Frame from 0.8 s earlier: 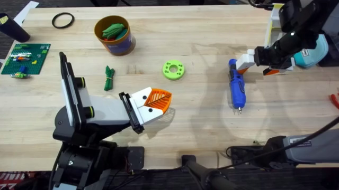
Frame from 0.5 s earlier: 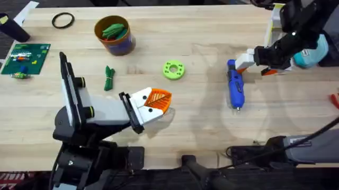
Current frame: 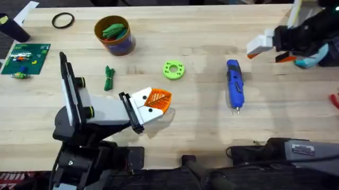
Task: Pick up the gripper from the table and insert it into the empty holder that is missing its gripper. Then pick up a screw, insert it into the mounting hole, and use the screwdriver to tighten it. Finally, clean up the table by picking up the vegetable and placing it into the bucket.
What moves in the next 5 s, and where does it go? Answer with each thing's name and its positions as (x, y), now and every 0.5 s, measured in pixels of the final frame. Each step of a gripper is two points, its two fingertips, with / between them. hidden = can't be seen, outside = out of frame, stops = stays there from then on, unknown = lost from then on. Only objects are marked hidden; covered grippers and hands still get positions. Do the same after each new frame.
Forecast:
blue electric screwdriver: (236, 85) (236, 85) (236, 85) (236, 85) (236, 84) (236, 83) (246, 50) (247, 19) (223, 1) (188, 7) (159, 23)
robot's right gripper: (250, 57)/(276, 60) (232, 62)/(257, 61) (224, 76)/(246, 76) (222, 78)/(244, 78) (229, 76)/(241, 76) (235, 75)/(235, 75) (241, 53)/(241, 53) outside outside outside outside

